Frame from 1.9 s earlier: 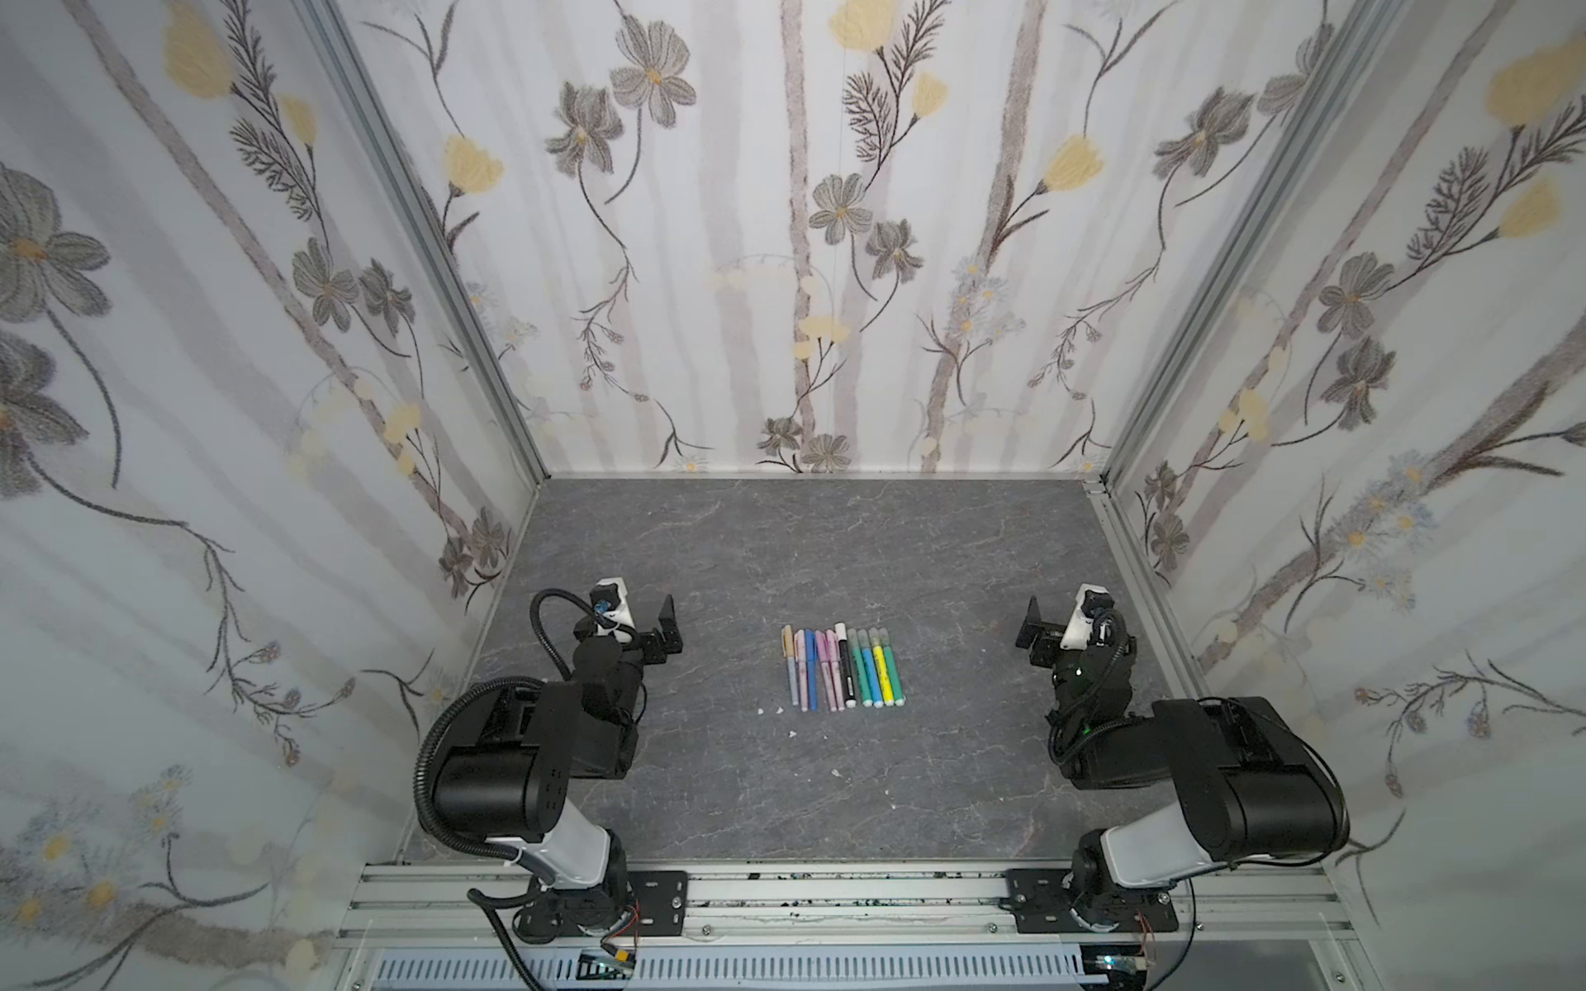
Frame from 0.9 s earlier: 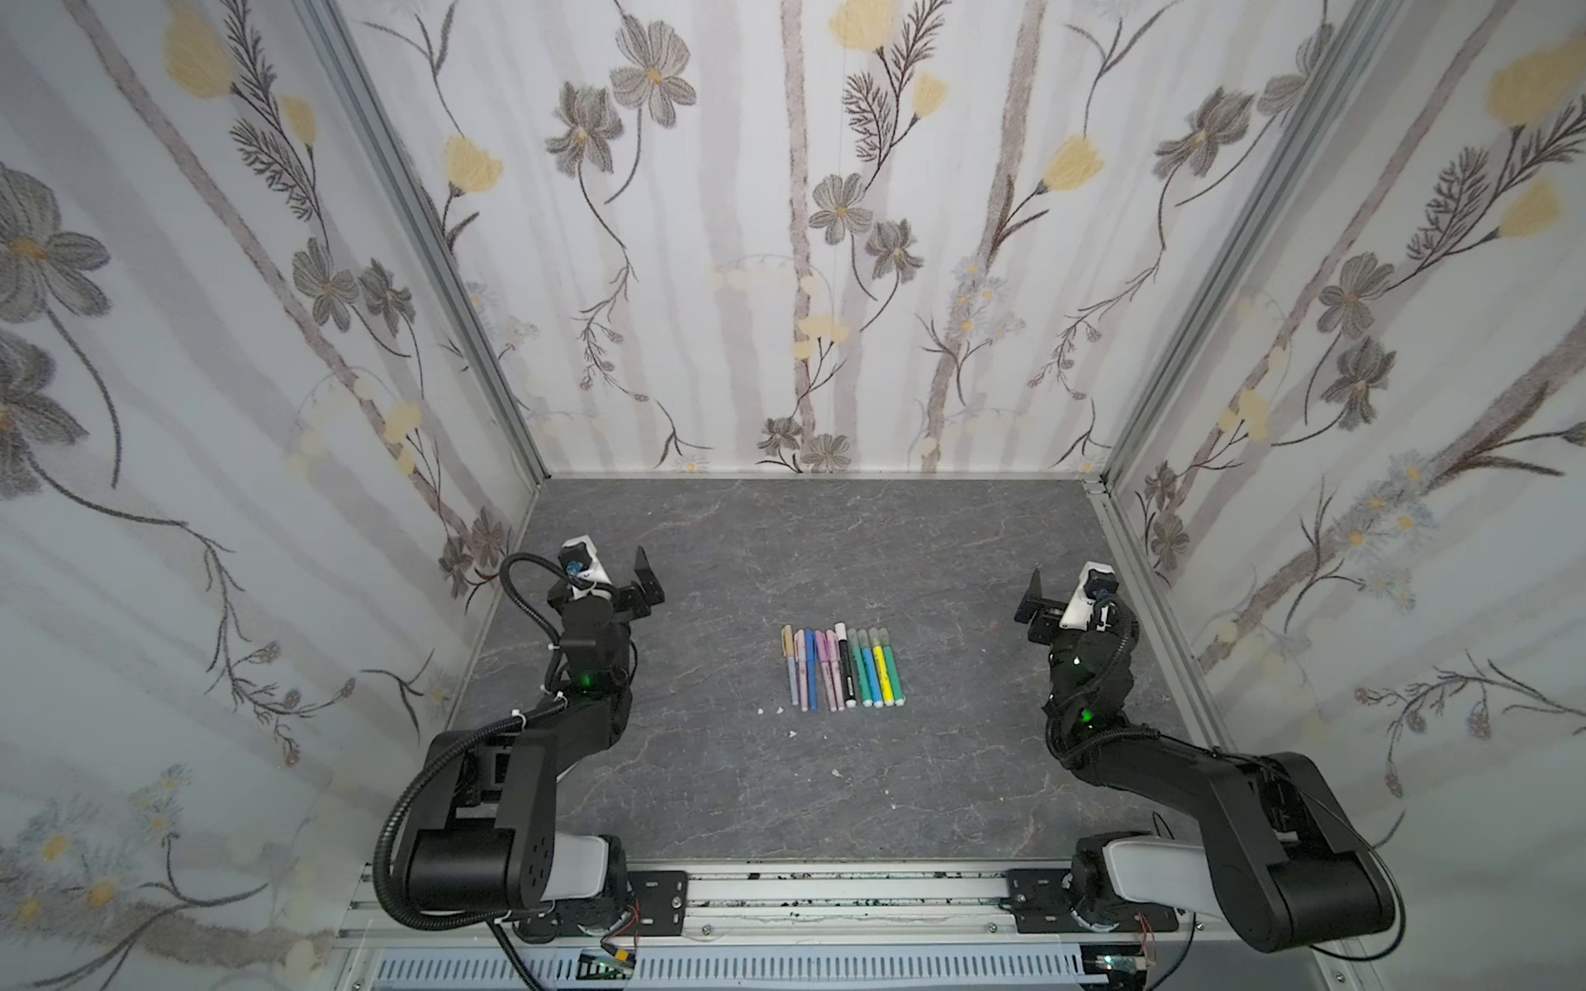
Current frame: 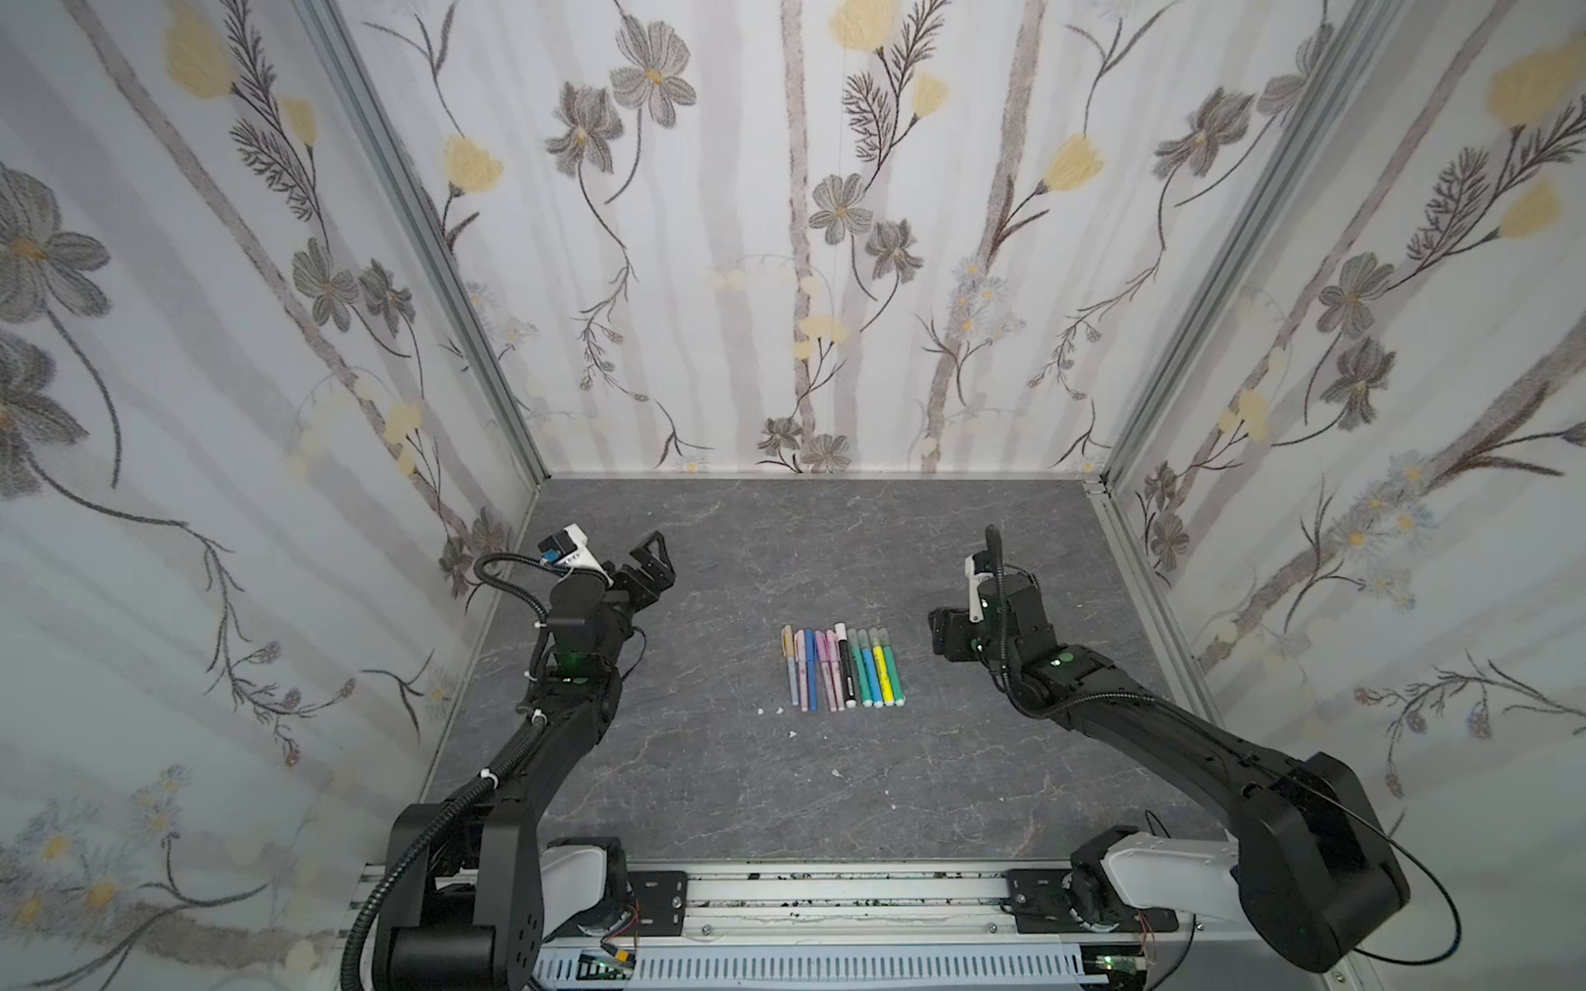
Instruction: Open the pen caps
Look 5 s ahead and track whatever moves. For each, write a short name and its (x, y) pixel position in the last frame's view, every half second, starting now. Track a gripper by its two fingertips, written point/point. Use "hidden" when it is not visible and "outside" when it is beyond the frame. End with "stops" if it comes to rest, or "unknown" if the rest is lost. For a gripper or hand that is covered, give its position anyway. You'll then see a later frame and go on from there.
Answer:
green marker: (892, 671) (892, 671) (892, 671) (892, 671) (897, 669) (904, 669) (915, 662) (931, 647) (927, 637) stops
clear cap of green marker: (885, 637) (885, 637) (885, 637) (885, 637) (887, 637) (887, 637) (899, 627) (915, 606) (912, 596) stops
left gripper: (662, 530)/(639, 540) (673, 540)/(657, 541) (682, 552)/(667, 548) (682, 552)/(667, 548) (684, 550)/(669, 545) (699, 535)/(684, 533) (760, 536)/(746, 532) (861, 558)/(849, 550) (908, 578)/(897, 570) (915, 583)/(906, 575) (917, 585)/(911, 578)
right gripper: (932, 619)/(957, 617) (905, 636)/(928, 634) (885, 654)/(904, 652) (885, 661)/(902, 659) (890, 669)/(902, 666) (897, 669)/(909, 666) (907, 659)/(919, 657) (921, 640)/(933, 638) (917, 632)/(931, 629) stops

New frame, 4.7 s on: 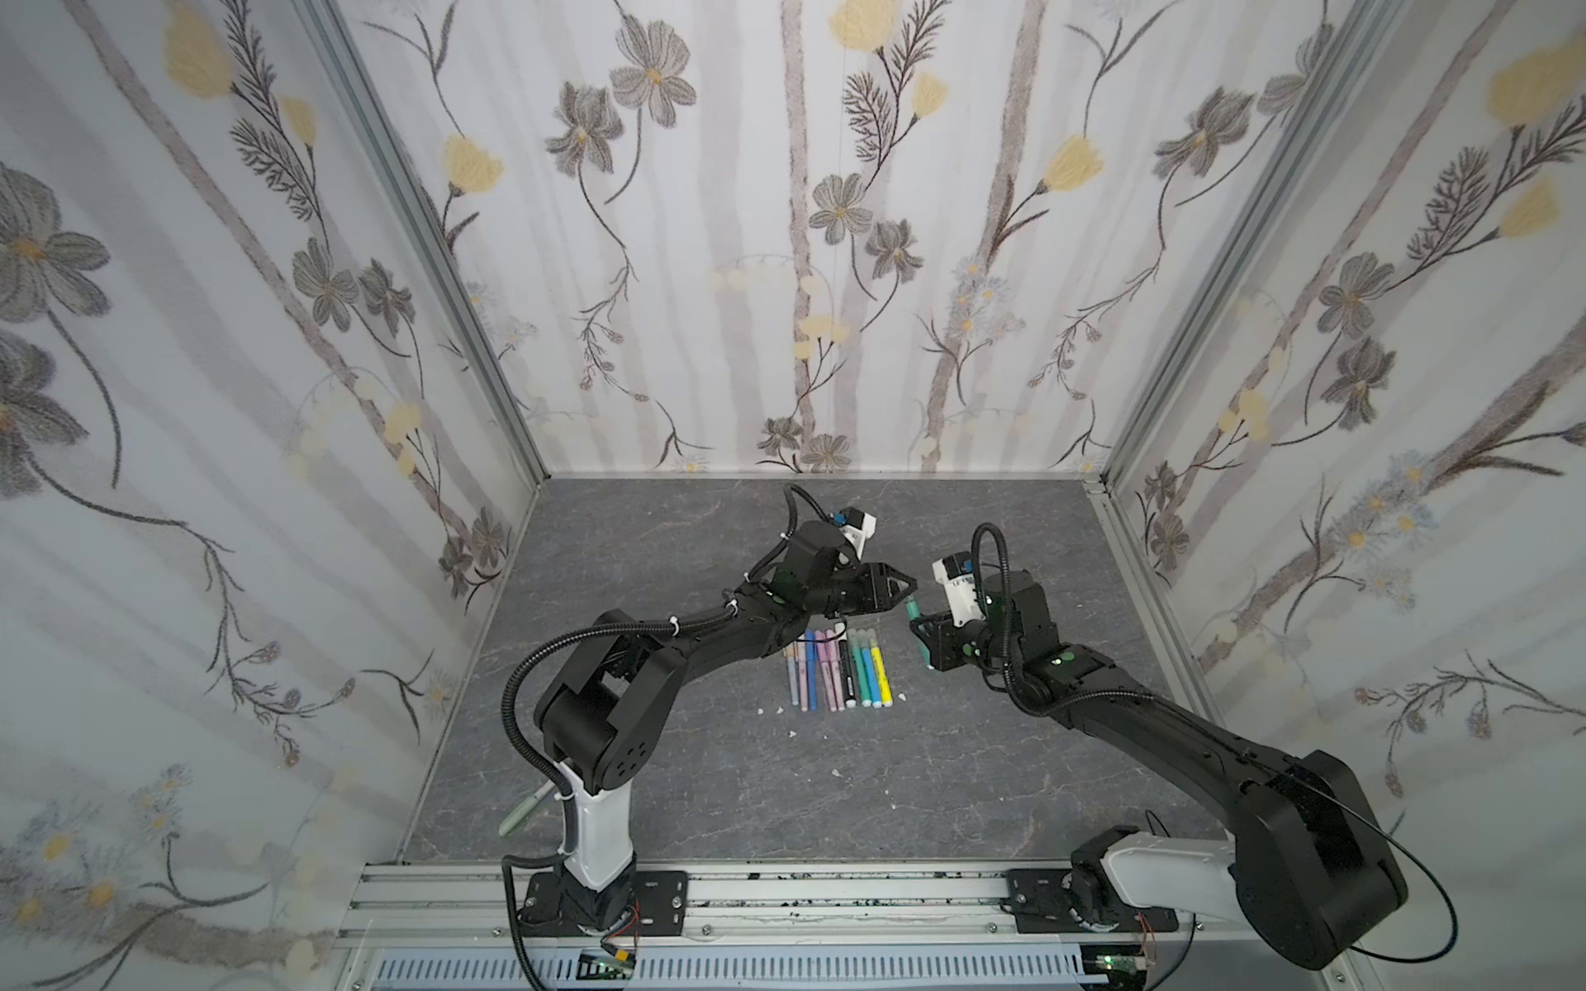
green marker: (919, 632) (917, 628) (918, 625) (919, 623) (922, 624) (940, 637) (960, 651) (966, 655) stops
left gripper: (917, 585)/(909, 577) (917, 585)/(912, 579) (917, 584)/(912, 579) (917, 583)/(912, 578) (919, 572)/(914, 567) (877, 552)/(872, 548) (831, 534)/(826, 529) (824, 541)/(819, 536) stops
right gripper: (909, 627)/(924, 624) (907, 623)/(922, 620) (905, 620)/(923, 618) (903, 618)/(924, 616) (904, 623)/(926, 621) (928, 637)/(945, 635) (953, 651)/(965, 648) (957, 654)/(971, 652) (959, 658)/(976, 656) (955, 641)/(976, 639) (920, 651)/(941, 648)

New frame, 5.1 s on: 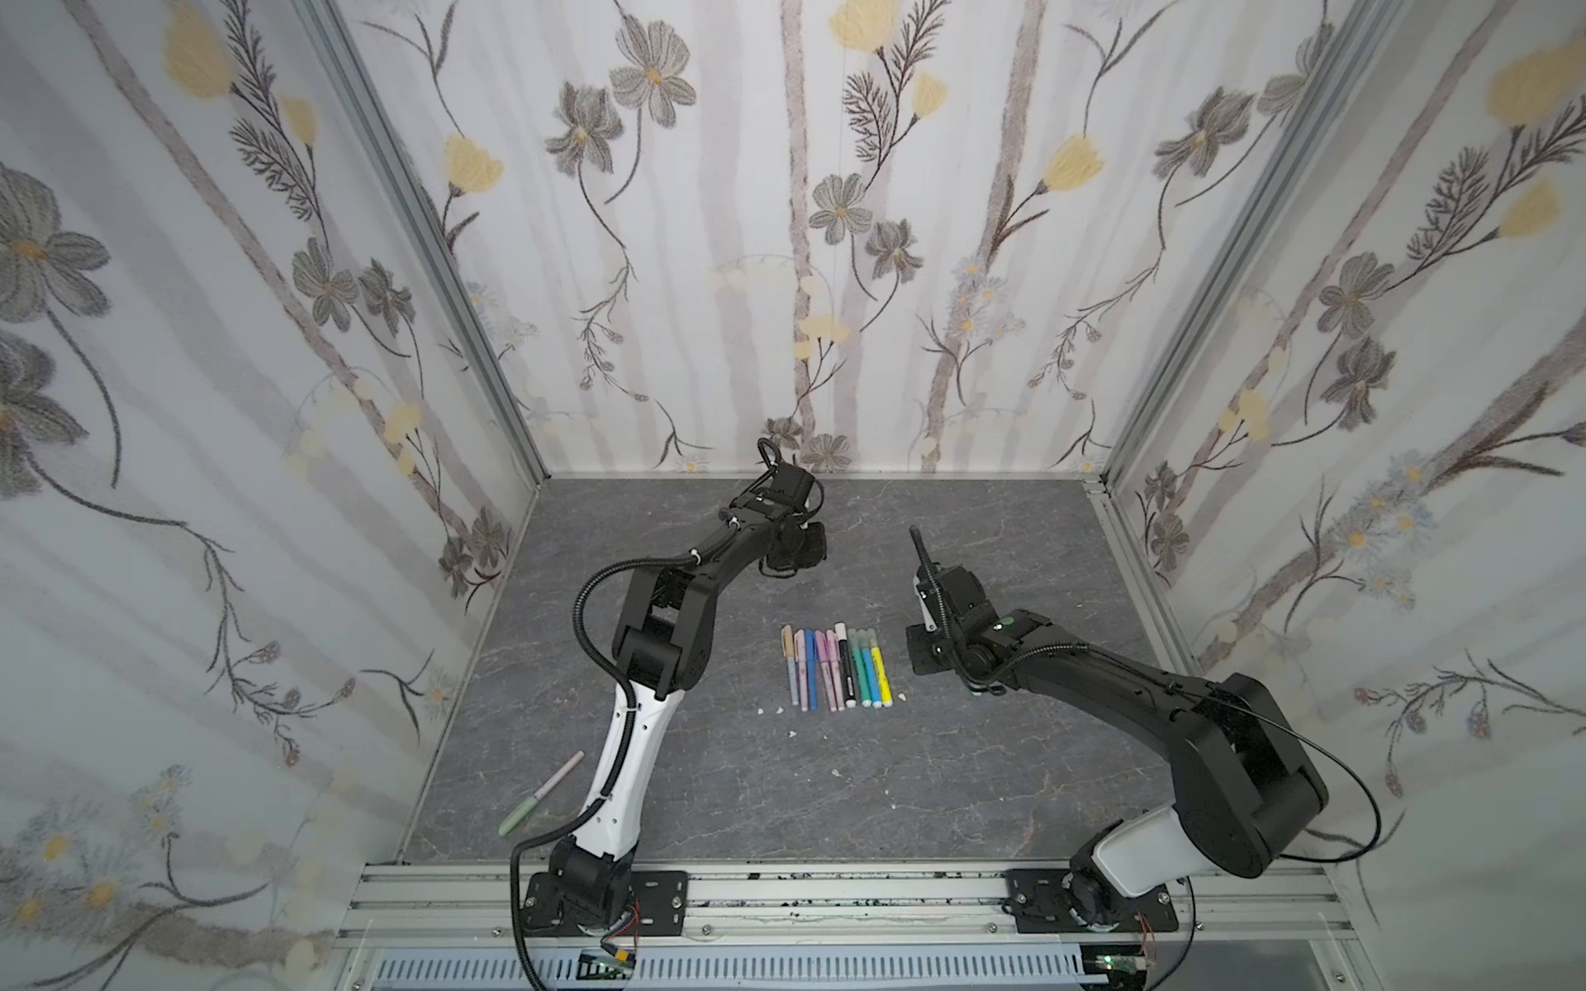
yellow marker: (882, 671) (882, 671) (882, 671) (884, 671) (892, 671) (909, 669) (909, 637) (902, 627) stops
clear cap of yellow marker: (875, 637) (875, 637) (875, 637) (876, 637) (882, 638) (895, 637) (892, 597) (890, 587) stops
left gripper: (825, 555)/(820, 550) (823, 562)/(818, 557) (827, 560)/(818, 555) (830, 547)/(818, 541) (832, 542)/(821, 534) (838, 548)/(825, 540) (882, 585)/(872, 575) (900, 580)/(887, 570) stops
right gripper: (912, 654)/(932, 652) (892, 661)/(912, 659) (879, 665)/(897, 663) (876, 668)/(891, 665) (885, 670)/(897, 668) (902, 669)/(914, 666) (900, 637)/(914, 634) (895, 624)/(909, 622) stops

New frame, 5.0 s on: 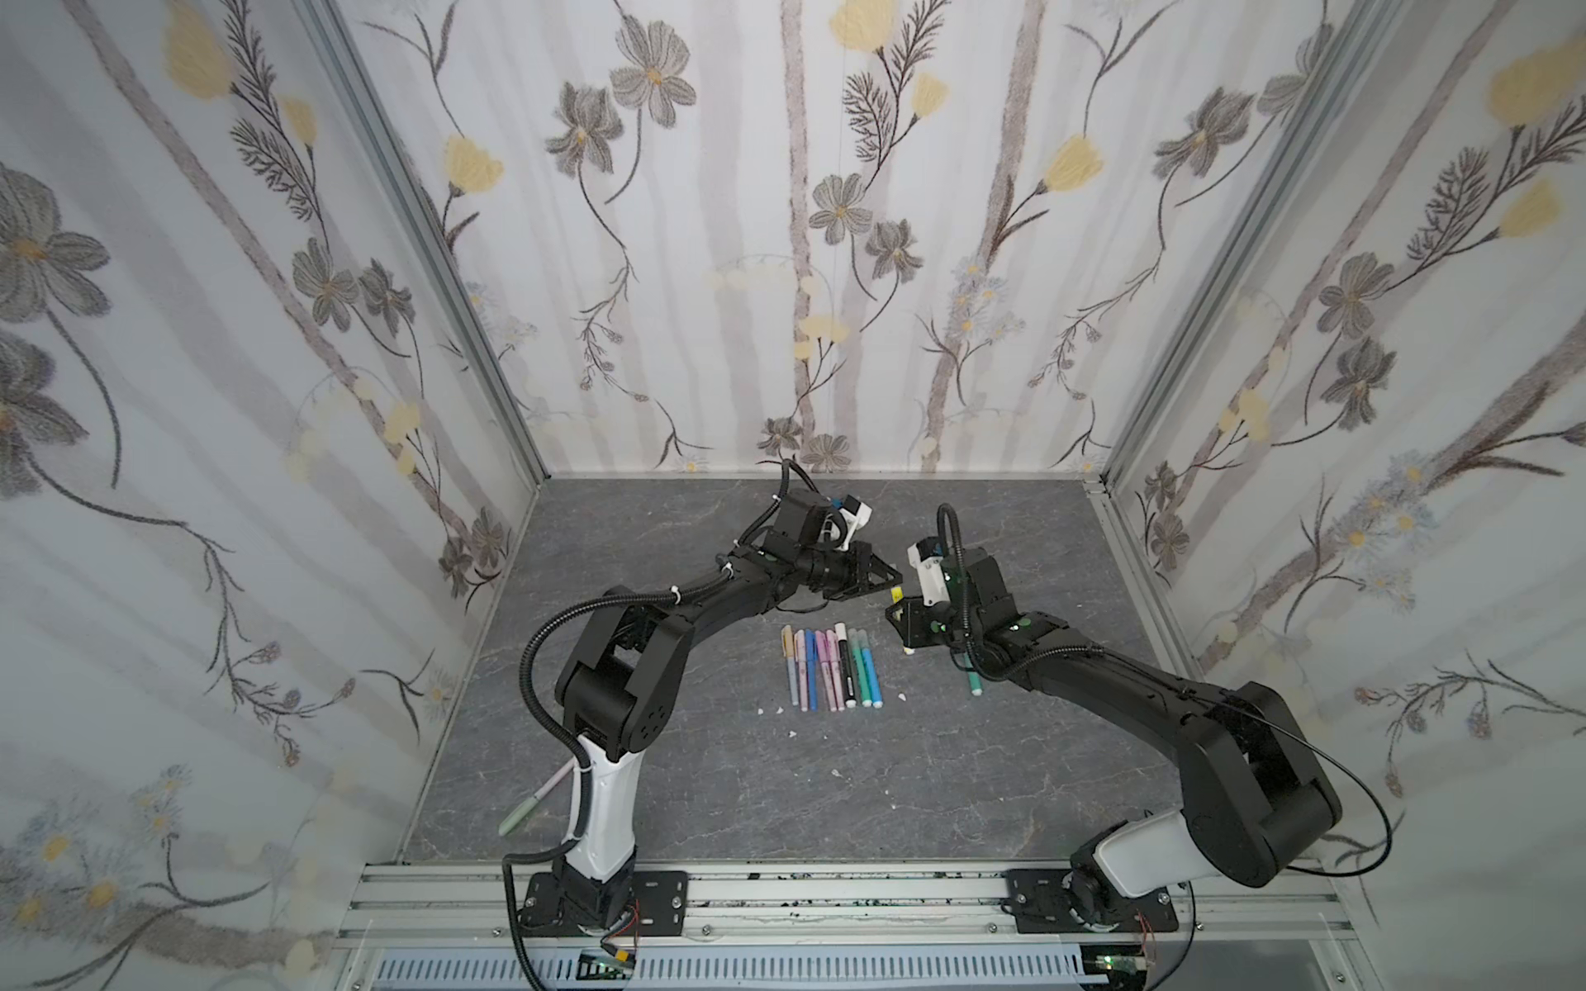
yellow marker: (902, 617) (904, 626) (916, 651) (934, 669) (947, 664) stops
clear cap of yellow marker: (895, 577) (893, 571) (873, 551) (837, 539) (809, 554) stops
left gripper: (902, 580)/(897, 575) (900, 574)/(895, 569) (879, 553)/(874, 548) (841, 541)/(837, 536) (814, 556)/(809, 551) (803, 566)/(798, 561) (803, 570)/(798, 565) (805, 572)/(800, 567) stops
right gripper: (892, 617)/(907, 614) (894, 626)/(909, 623) (906, 652)/(921, 650) (924, 669)/(939, 667) (937, 664)/(952, 661) (942, 662)/(957, 659) (944, 664)/(959, 661) (944, 661)/(964, 659) (934, 642)/(954, 639) stops

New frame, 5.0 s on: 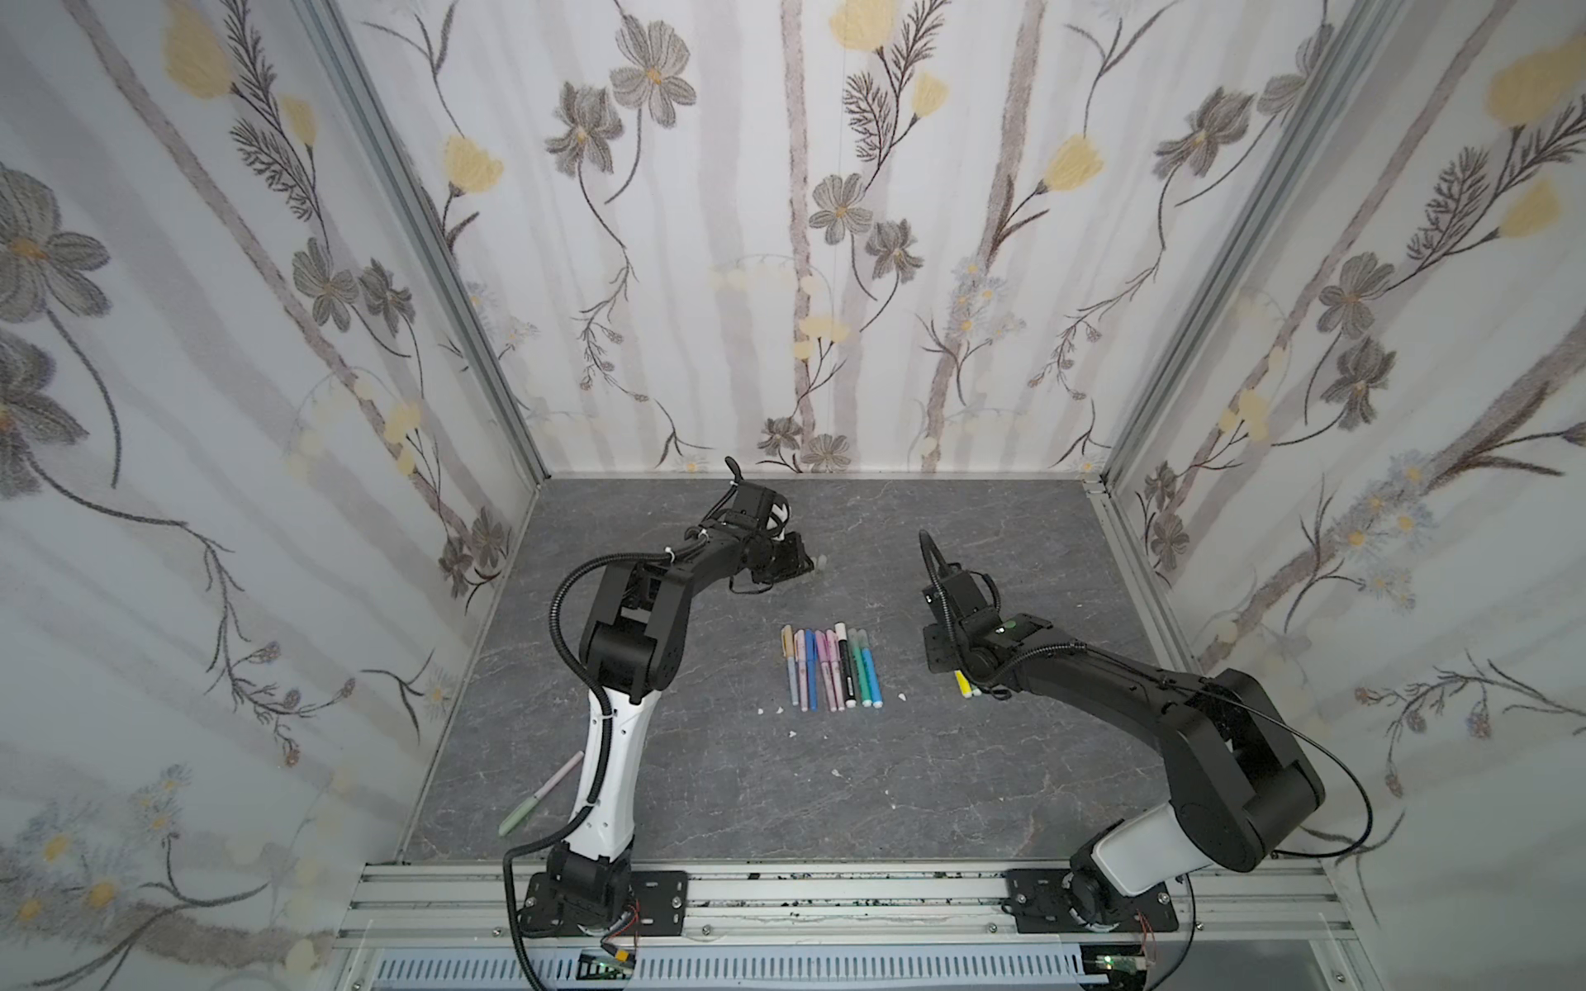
light blue marker: (870, 671) (870, 671) (872, 671) (875, 671) (879, 672) (888, 677) (903, 666) (911, 645) (907, 633) stops
clear cap of light blue marker: (862, 637) (862, 637) (863, 638) (864, 638) (866, 640) (874, 645) (889, 630) (898, 605) (895, 593) stops
left gripper: (815, 567)/(808, 562) (823, 543)/(813, 535) (814, 549)/(804, 540) (805, 555)/(795, 546) (799, 560)/(790, 550) (807, 558)/(797, 548) (833, 562)/(823, 552) (871, 573)/(861, 563) (895, 582)/(886, 572) stops
right gripper: (929, 652)/(949, 649) (902, 659)/(922, 657) (890, 664)/(909, 662) (877, 670)/(895, 667) (870, 675)/(887, 672) (880, 679)/(896, 677) (894, 669)/(909, 666) (903, 647)/(918, 644) (900, 633)/(915, 630) stops

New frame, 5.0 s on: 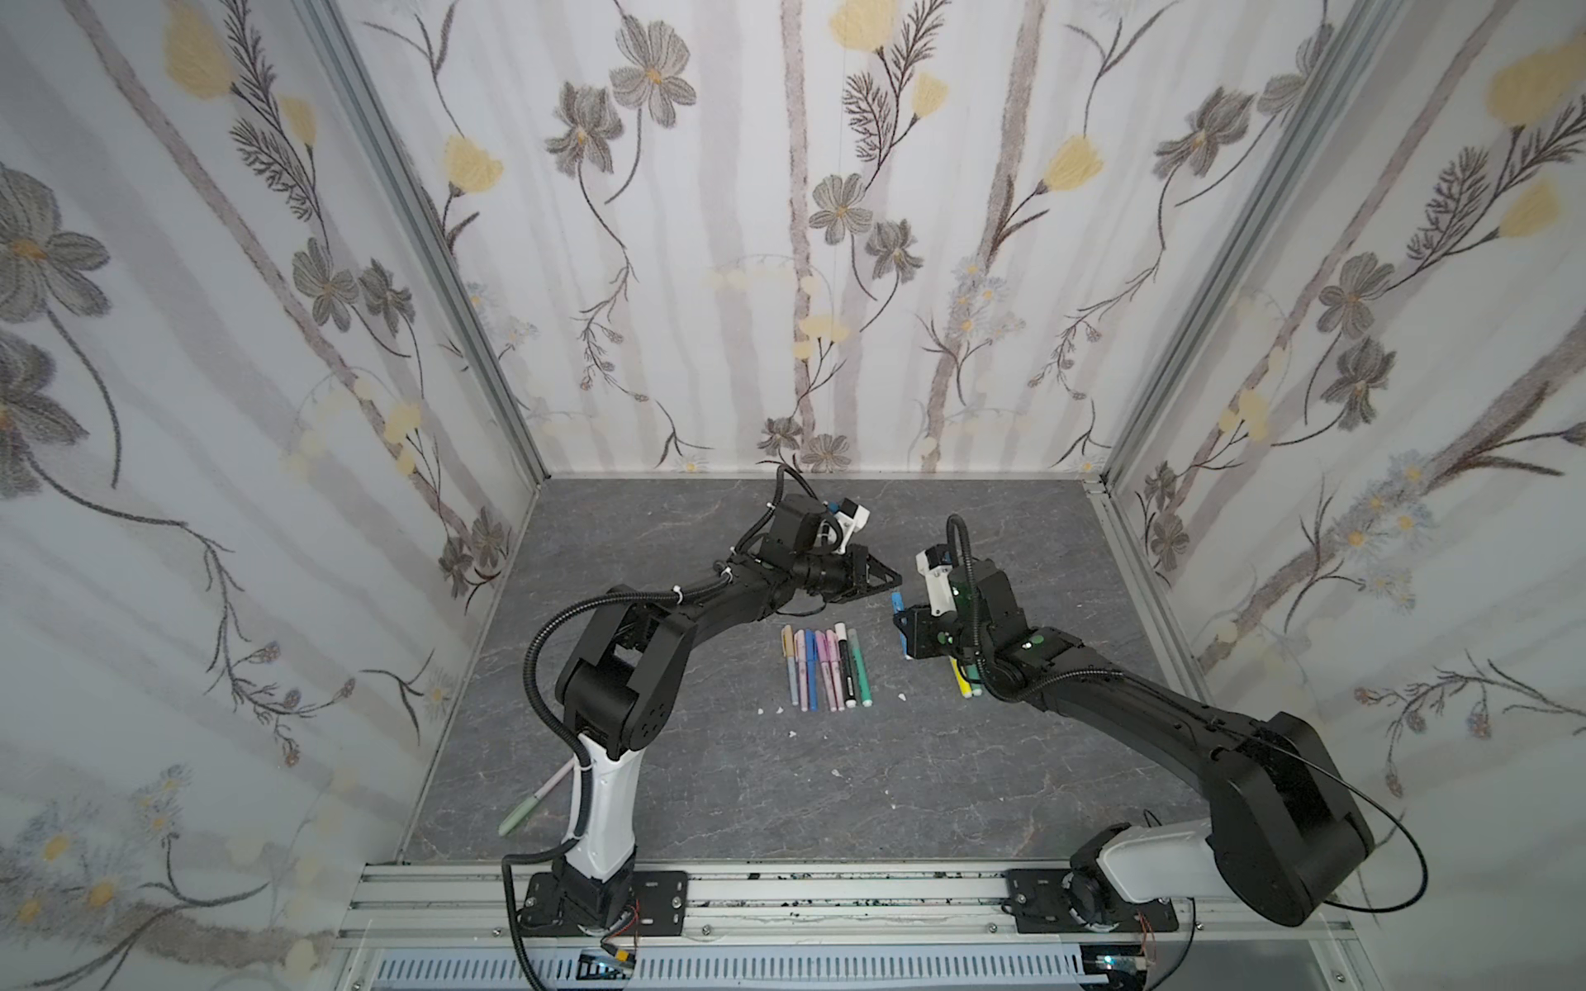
light blue marker: (902, 624) (904, 622) (904, 630) (907, 655) (926, 667) (941, 667) stops
clear cap of light blue marker: (895, 582) (897, 579) (892, 567) (863, 541) (809, 553) (786, 560) (786, 562) (786, 562) (783, 560) (786, 550) (796, 548)
left gripper: (902, 582)/(897, 577) (904, 582)/(900, 577) (899, 569)/(894, 564) (870, 543)/(865, 538) (814, 556)/(809, 551) (789, 562)/(784, 557) (788, 564)/(783, 559) (788, 565)/(783, 560) (786, 562)/(781, 557) (790, 552)/(786, 548) (798, 550)/(793, 545)
right gripper: (895, 622)/(909, 619) (892, 619)/(909, 617) (892, 629)/(909, 626) (897, 657)/(914, 654) (916, 668)/(931, 665) (931, 667)/(946, 664) (932, 666)/(947, 664) (932, 661)/(947, 659) (934, 664)/(952, 661) (924, 649)/(947, 647) (922, 634)/(944, 632)

